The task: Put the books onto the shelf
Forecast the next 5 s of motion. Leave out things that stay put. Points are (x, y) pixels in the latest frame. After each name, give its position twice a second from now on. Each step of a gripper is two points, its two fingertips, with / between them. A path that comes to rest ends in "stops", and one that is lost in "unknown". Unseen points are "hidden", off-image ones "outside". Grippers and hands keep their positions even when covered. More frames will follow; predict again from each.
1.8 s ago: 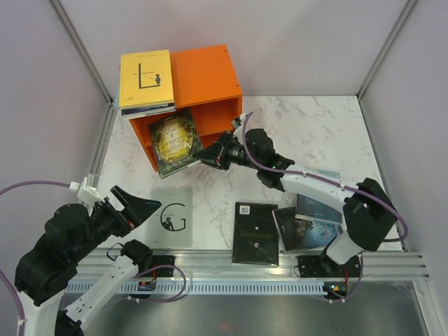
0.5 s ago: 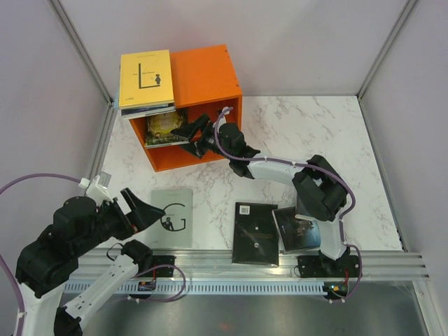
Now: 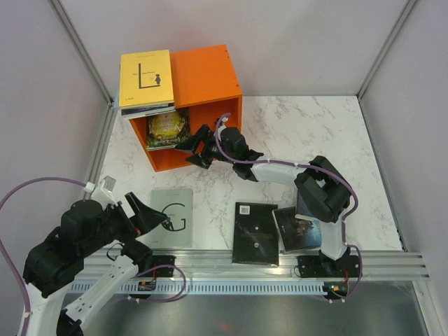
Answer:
pale grey G book: (171, 218) (171, 218) (171, 218) (171, 218) (195, 215) (206, 215) (206, 215) (206, 212) (206, 207) (205, 202) (205, 194)
robot's left gripper: (148, 224)/(166, 215) (160, 225)/(182, 214) (146, 208)/(161, 189) (143, 223)/(153, 202) (170, 219)/(180, 199) (181, 222)/(193, 203) (181, 225)/(192, 206) (195, 211)/(201, 198) (195, 205)/(197, 202) (194, 197)/(195, 194) (199, 184)/(200, 181)
robot's right gripper: (177, 148)/(187, 159) (191, 167)/(205, 176) (214, 203)/(230, 209) (218, 209)/(235, 213) (221, 215)/(237, 219) (217, 207)/(233, 211) (208, 201)/(226, 202) (203, 202)/(221, 201) (219, 201)/(236, 202) (226, 212)/(241, 215) (224, 207)/(233, 216)

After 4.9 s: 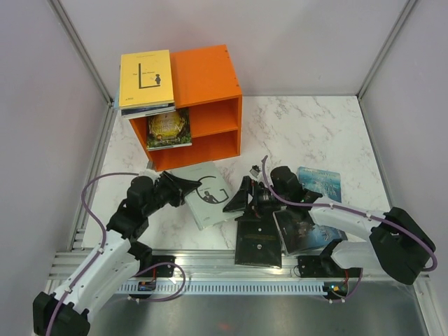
pale grey G book: (205, 195) (206, 188) (206, 179) (197, 157) (189, 141) (181, 130) (174, 119) stops
robot's left gripper: (199, 186)/(200, 182) (199, 180)/(199, 177) (199, 178)/(202, 168) (183, 184)/(192, 170) (169, 190)/(177, 179) (163, 191)/(169, 182) (161, 198)/(170, 187) (160, 210)/(173, 197) (161, 214)/(174, 200) (163, 211)/(176, 197) (189, 222)/(204, 208)
robot's right gripper: (224, 210)/(234, 218) (227, 203)/(228, 205) (226, 193)/(227, 195) (219, 175)/(220, 177) (202, 145)/(203, 148) (188, 130)/(189, 132) (180, 126)/(182, 128) (178, 120)/(187, 134) (182, 127)/(191, 141) (198, 143)/(209, 155) (248, 174)/(266, 179)

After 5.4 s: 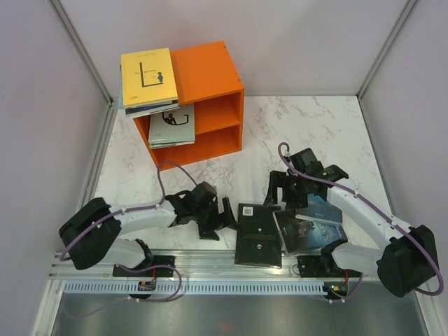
black book with barcode: (258, 235) (271, 236) (269, 234) (258, 229) (231, 200) (221, 190) (222, 181) (223, 173) (221, 169) (215, 162) (206, 149)
robot's left gripper: (220, 237)/(239, 230) (254, 242)/(265, 235) (260, 238)/(263, 236) (250, 231)/(252, 229) (215, 192)/(217, 189) (208, 193)/(210, 191) (209, 182)/(210, 180) (210, 179)/(210, 176) (209, 180)/(214, 169) (172, 180)/(179, 169) (149, 199)/(159, 187)
robot's right gripper: (265, 204)/(285, 207) (271, 218)/(291, 221) (271, 218)/(291, 221) (263, 191)/(284, 194) (251, 190)/(265, 196) (249, 192)/(260, 201) (248, 191)/(252, 203) (249, 182)/(249, 186) (249, 182)/(249, 184) (240, 176)/(240, 178) (230, 158)/(231, 161)

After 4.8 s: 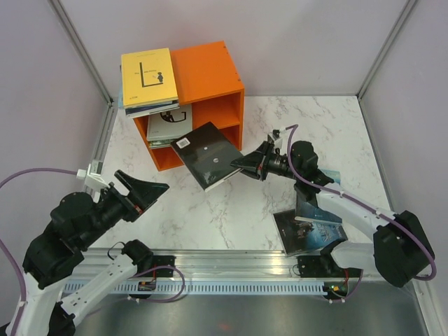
black book with barcode: (209, 155) (201, 138) (192, 126) (181, 115) (172, 117) (167, 118) (169, 120) (169, 120) (166, 116) stops
robot's left gripper: (156, 197)/(167, 184) (142, 202)/(153, 189) (141, 202)/(153, 190) (132, 206)/(144, 194) (116, 211)/(122, 199) (116, 210)/(124, 198) (125, 212)/(135, 199) (125, 212)/(136, 199) (123, 211)/(133, 198) (123, 209)/(133, 197) (167, 198)/(188, 188)
robot's right gripper: (232, 163)/(232, 165) (228, 149)/(228, 151) (214, 129)/(214, 132) (192, 125)/(193, 127) (176, 121)/(178, 126) (176, 138)/(185, 152) (177, 147)/(185, 159) (172, 148)/(174, 150) (167, 144)/(167, 144) (173, 149)/(176, 153) (288, 125)/(300, 137)

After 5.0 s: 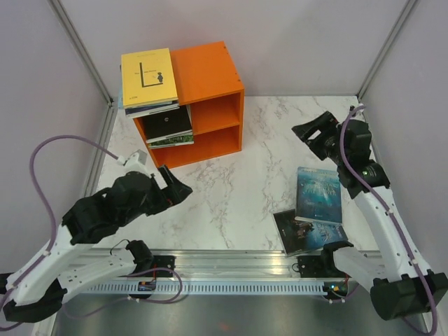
teal ocean book: (318, 195) (318, 195) (318, 195) (308, 191) (293, 186) (284, 185) (277, 186) (275, 187) (276, 186) (275, 187) (269, 198)
dark blue illustrated book: (310, 230) (310, 230) (310, 230) (310, 229) (309, 228) (310, 228) (311, 227) (313, 227) (320, 229) (327, 229) (333, 226)
robot's left gripper: (169, 199)/(190, 189) (188, 202)/(212, 194) (221, 195)/(239, 190) (221, 198)/(239, 192) (222, 200)/(239, 192) (222, 198)/(238, 190) (229, 192)/(249, 185) (245, 181)/(266, 177) (248, 186)/(269, 184) (255, 194)/(273, 193) (269, 226)/(284, 222)
robot's right gripper: (294, 128)/(306, 140) (344, 164)/(353, 182) (332, 180)/(340, 198) (322, 177)/(328, 192) (309, 179)/(312, 187) (300, 179)/(303, 185) (294, 184)/(298, 188) (292, 187)/(295, 191) (287, 192)/(293, 198) (287, 193)/(292, 198) (284, 188)/(289, 191)

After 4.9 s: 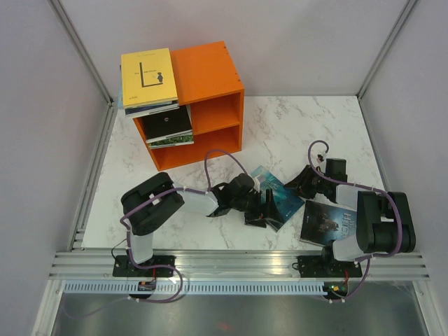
teal ocean book: (271, 198) (262, 200) (255, 200) (253, 200) (250, 200) (244, 201) (219, 205) (206, 200) (202, 197) (203, 191) (203, 187)
robot's left gripper: (267, 224)/(283, 220) (247, 220)/(265, 214) (235, 220)/(253, 213) (237, 219)/(252, 210) (244, 215)/(254, 204) (244, 212)/(246, 209) (215, 217)/(217, 213) (200, 208)/(200, 205) (200, 210)/(202, 207) (201, 206)/(202, 202) (201, 200)/(201, 196)
robot's right gripper: (285, 187)/(289, 191) (277, 195)/(280, 198) (272, 201)/(276, 204) (271, 202)/(275, 205) (267, 202)/(270, 204) (265, 204)/(270, 208) (259, 199)/(271, 209) (245, 197)/(249, 211) (225, 193)/(234, 204) (221, 195)/(230, 206) (218, 197)/(218, 200)

